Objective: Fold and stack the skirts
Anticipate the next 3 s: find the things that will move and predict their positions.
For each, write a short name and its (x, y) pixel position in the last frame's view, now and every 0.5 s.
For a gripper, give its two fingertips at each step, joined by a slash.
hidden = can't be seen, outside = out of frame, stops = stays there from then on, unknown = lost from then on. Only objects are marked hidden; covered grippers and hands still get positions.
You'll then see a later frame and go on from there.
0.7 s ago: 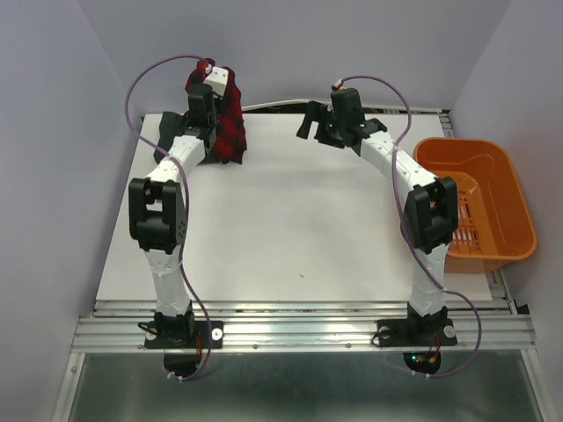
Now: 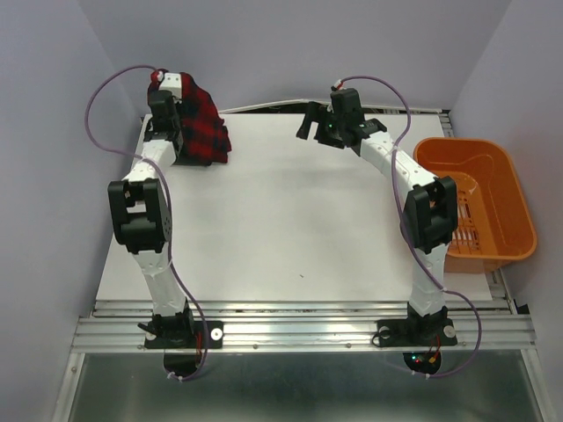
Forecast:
red and black plaid skirt: (191, 122) (181, 131) stops
robot's left gripper: (165, 115)/(172, 116) (156, 137)/(162, 137) (134, 129)/(158, 128) (122, 95)/(139, 95) (145, 146)/(157, 144) (140, 135)/(165, 128) (141, 138)/(173, 140)
robot's right gripper: (299, 134)/(323, 140) (299, 140)/(323, 145) (298, 141)/(323, 146) (297, 145)/(322, 149) (298, 153)/(321, 155) (311, 148)/(336, 148) (359, 173)/(386, 167)

